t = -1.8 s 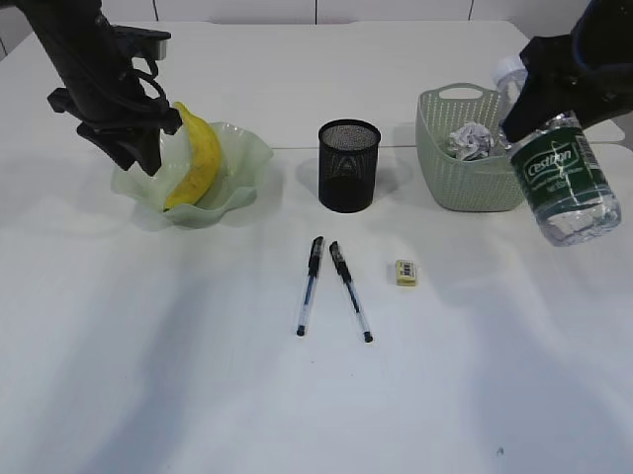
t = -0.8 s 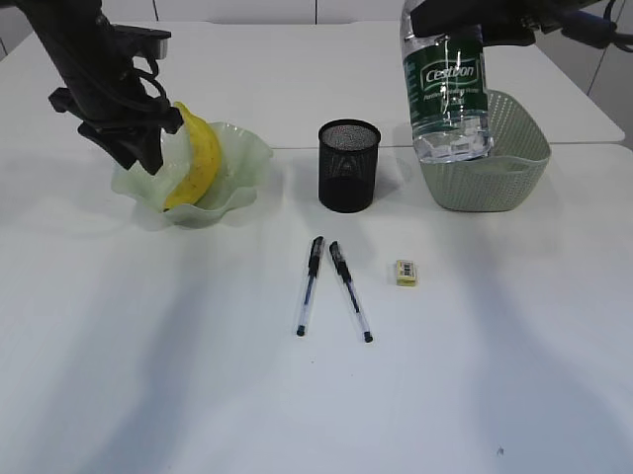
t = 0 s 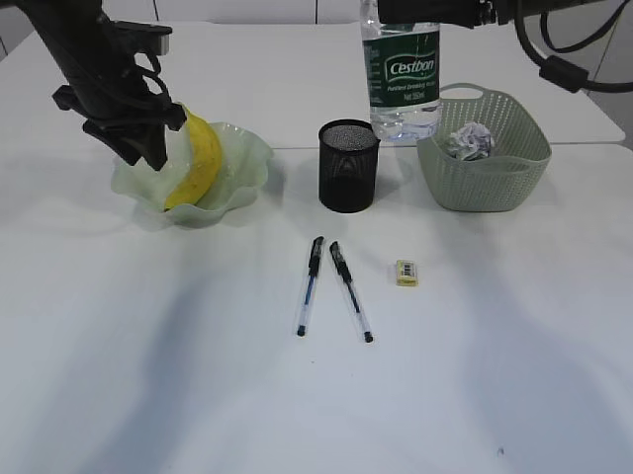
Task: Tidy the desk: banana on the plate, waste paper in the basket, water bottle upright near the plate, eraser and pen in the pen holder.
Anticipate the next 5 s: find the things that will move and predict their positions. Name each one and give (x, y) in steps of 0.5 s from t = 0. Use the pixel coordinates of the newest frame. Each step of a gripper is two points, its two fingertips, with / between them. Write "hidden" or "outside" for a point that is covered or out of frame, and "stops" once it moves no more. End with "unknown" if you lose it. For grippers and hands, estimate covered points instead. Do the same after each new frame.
clear water bottle with green label: (400, 44) (392, 32) (389, 28) (389, 28) (389, 28) (389, 28) (389, 28) (389, 29) (387, 22) (383, 13) (378, 16)
robot's left gripper: (151, 165)/(171, 169) (187, 155)/(205, 158) (249, 119)/(262, 123) (245, 42)/(251, 43) (243, 18)/(247, 26) (253, 21)/(256, 30) (258, 63)/(261, 70) (315, 78)/(318, 86) (314, 56)/(318, 64) (313, 30)/(318, 37) (311, 20)/(319, 27)

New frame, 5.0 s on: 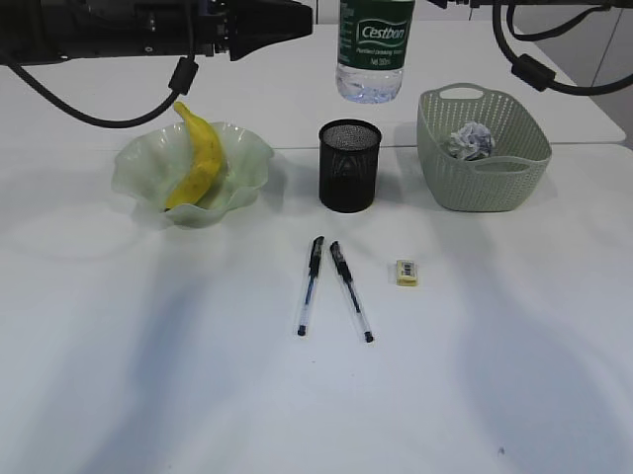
clear water bottle with green label: (378, 16) (377, 16) (363, 20) (353, 23) (352, 22) (352, 22) (353, 22) (353, 22) (354, 22) (354, 24) (355, 31)
robot's left gripper: (311, 19)/(320, 26) (344, 22)/(354, 29) (366, 17)/(378, 24) (374, 17)/(386, 23) (384, 17)/(398, 22) stops

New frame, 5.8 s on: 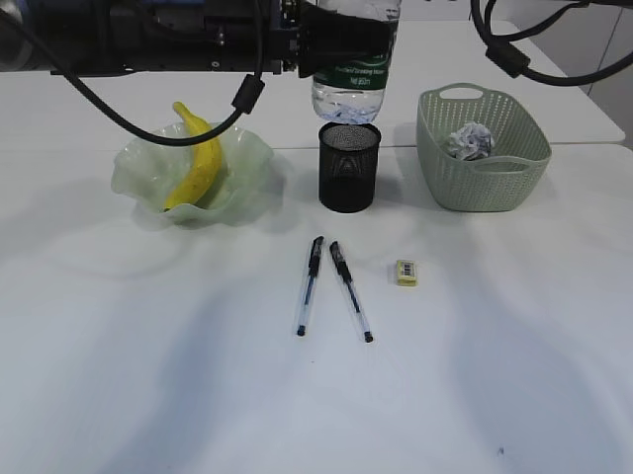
clear water bottle with green label: (357, 41) (357, 35) (356, 28) (355, 27) (353, 28) (348, 25) (337, 20) (309, 12) (274, 4) (270, 2) (254, 1)
robot's left gripper: (389, 34)/(398, 39) (390, 34)/(399, 39) (392, 18)/(401, 24) (386, 18)/(396, 23) (381, 20)/(393, 25) (373, 20)/(384, 24) (360, 15)/(371, 19) (331, 11)/(342, 12) (304, 7)/(315, 7) (297, 6)/(306, 5) outside

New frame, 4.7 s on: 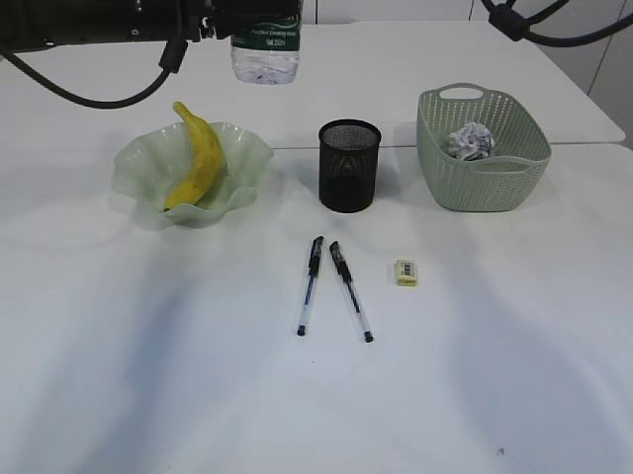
clear water bottle with green label: (268, 2) (243, 0) (212, 23) (205, 36) (200, 35) (195, 26) (171, 10) (114, 0) (85, 16) (106, 48) (148, 81)
robot's left gripper: (295, 5)/(303, 5) outside (238, 15)/(245, 24) (227, 55)/(233, 70) (219, 46)/(229, 61) (216, 42)/(228, 57) (198, 16)/(213, 28) outside (108, 5)/(117, 16) (122, 57)/(130, 67) (167, 98)/(174, 108)
robot's right gripper: outside outside (475, 14)/(500, 5) (492, 30)/(518, 25) (490, 33)/(515, 28) stops

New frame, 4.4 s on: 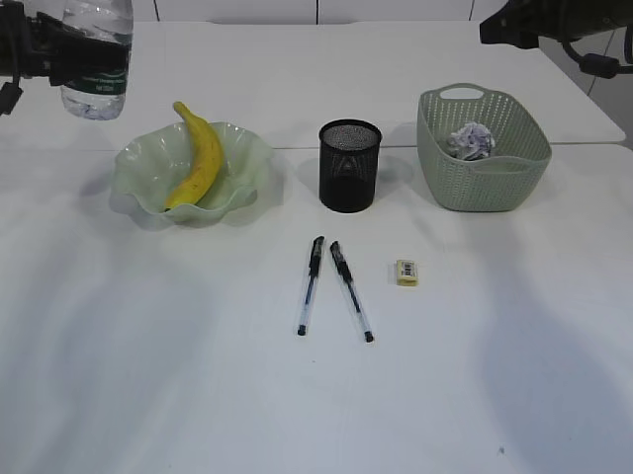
clear water bottle with green label: (98, 41) (140, 74) (186, 103) (122, 81) (67, 76) (51, 111) (62, 149) (65, 158) (71, 155) (77, 152) (81, 149)
robot's left gripper: (119, 51)/(128, 62) (158, 91)/(166, 101) (206, 121)/(212, 132) (164, 98)/(173, 106) (80, 90)/(90, 99) (67, 127)/(78, 135) (78, 161)/(89, 170) (79, 167)/(91, 177) (93, 164)/(106, 177) (87, 162)/(102, 174) (94, 159)/(109, 171)

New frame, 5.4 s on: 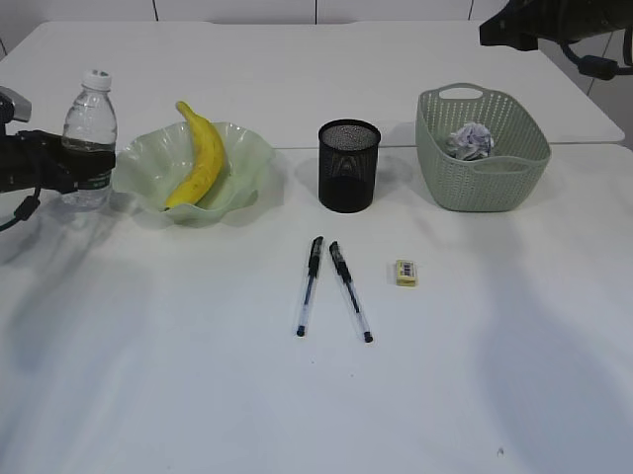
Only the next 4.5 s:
clear water bottle with green label: (89, 143) (87, 144) (87, 141) (87, 137) (90, 124) (86, 118) (79, 129) (72, 143) (77, 144) (79, 144)
robot's left gripper: (99, 154)/(114, 165) (98, 153)/(114, 162) (95, 145)/(111, 155) (96, 146)/(112, 155) (103, 131)/(117, 142) (107, 127)/(119, 139) (85, 154)/(97, 163) (89, 157)/(101, 164) (95, 159)/(105, 167) (95, 158)/(106, 165)

